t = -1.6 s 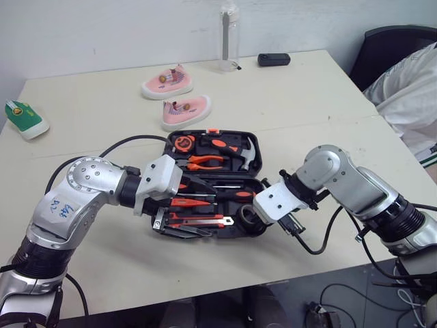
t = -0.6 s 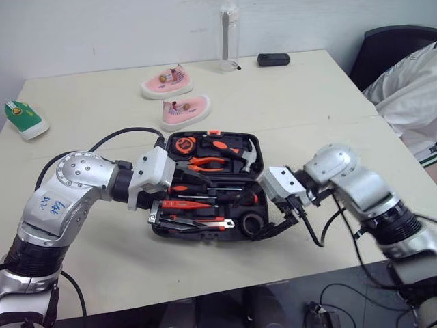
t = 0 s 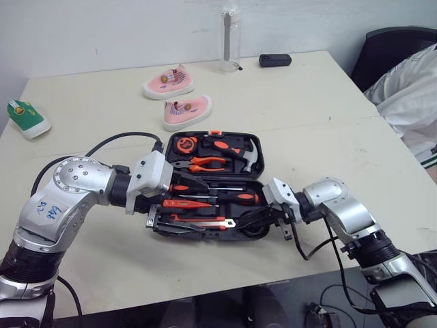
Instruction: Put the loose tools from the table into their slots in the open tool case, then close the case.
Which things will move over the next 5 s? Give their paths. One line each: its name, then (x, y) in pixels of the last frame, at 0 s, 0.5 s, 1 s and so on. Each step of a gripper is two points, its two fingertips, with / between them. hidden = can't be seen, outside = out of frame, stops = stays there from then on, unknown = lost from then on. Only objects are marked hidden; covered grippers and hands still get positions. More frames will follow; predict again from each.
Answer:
black tool case: (212, 185) (212, 185) (212, 185) (212, 185) (212, 185) (213, 189) (218, 198) (222, 208) stops
black tape roll: (252, 224) (252, 224) (252, 224) (252, 224) (252, 224) (255, 228) (261, 236) (268, 245) stops
left gripper: (209, 187)/(202, 230) (197, 182)/(191, 224) (188, 178)/(183, 215) (182, 177)/(178, 201) (176, 176)/(173, 187) (170, 179)/(169, 183) (166, 190)/(165, 194) (161, 202)/(160, 204) (163, 177)/(163, 182) (169, 174)/(169, 178) (174, 176)/(174, 182)
right gripper: (235, 223)/(236, 228) (244, 209)/(246, 213) (251, 198)/(252, 201) (253, 192)/(254, 195) (256, 185)/(257, 189) (260, 184)/(260, 188) (266, 190)/(266, 193) (272, 196)/(272, 199) (265, 176)/(265, 179) (257, 167)/(257, 171) (255, 167)/(256, 172)

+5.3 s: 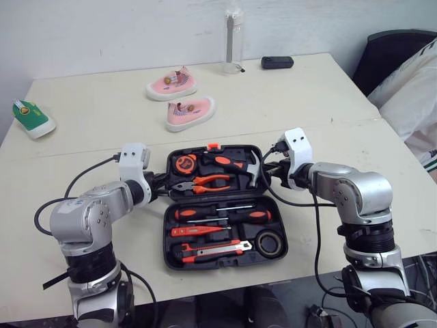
black tool case: (223, 206) (223, 167) (215, 182) (218, 200) (212, 199) (220, 201) (227, 202) (231, 202) stops
black tape roll: (268, 245) (264, 211) (257, 211) hidden hidden hidden hidden hidden hidden hidden hidden
left gripper: (176, 176)/(176, 184) (175, 139)/(176, 144) (147, 159)/(158, 169) (84, 190)/(101, 204) (154, 164)/(154, 167) (168, 183)/(167, 187) (191, 196)/(189, 199) (227, 198)/(226, 201) (231, 197)/(230, 200) (235, 196)/(234, 199) (240, 197)/(238, 199)
right gripper: (255, 167)/(256, 173) (266, 138)/(264, 143) (294, 159)/(281, 172) (305, 208)/(303, 238) (259, 238)/(259, 241) (265, 216)/(265, 220) (266, 204)/(267, 208) (260, 206)/(261, 210) (258, 218)/(259, 222) (270, 232)/(270, 236) (264, 230)/(264, 233)

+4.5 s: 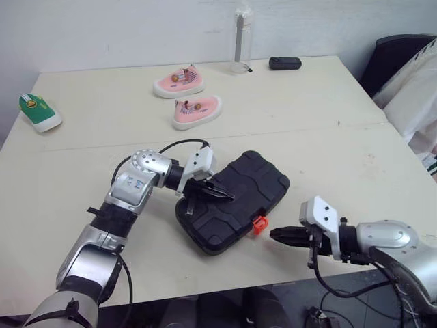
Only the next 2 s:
left gripper: (235, 196)/(234, 199) (240, 197)/(238, 199) (245, 197)/(243, 200) (247, 197)/(245, 200) (208, 195)/(203, 213)
right gripper: (270, 232)/(270, 236) (264, 230)/(264, 233) (258, 228)/(259, 231) (253, 223)/(254, 226) (272, 205)/(273, 231)

